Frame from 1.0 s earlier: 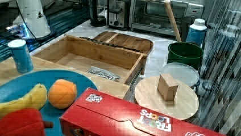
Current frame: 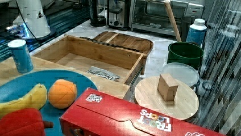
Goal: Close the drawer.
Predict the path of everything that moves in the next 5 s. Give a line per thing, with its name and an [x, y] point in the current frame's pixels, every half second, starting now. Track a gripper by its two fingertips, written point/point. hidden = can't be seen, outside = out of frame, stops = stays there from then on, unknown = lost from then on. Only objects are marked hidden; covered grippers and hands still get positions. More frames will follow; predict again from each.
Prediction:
wooden drawer with black handle: [92, 65] [92, 65] [92, 65] [92, 65] [92, 65] [91, 66] [90, 67] [88, 69] [84, 73] [75, 82] [69, 88]
black robot gripper: outside outside [117, 13]/[119, 13] [118, 20]/[120, 20] [119, 27]/[122, 28] [115, 35]/[117, 36] [110, 43]/[113, 43] [107, 48]/[109, 49] [104, 52]/[107, 53] [97, 59]/[100, 60] [93, 66]/[96, 67]

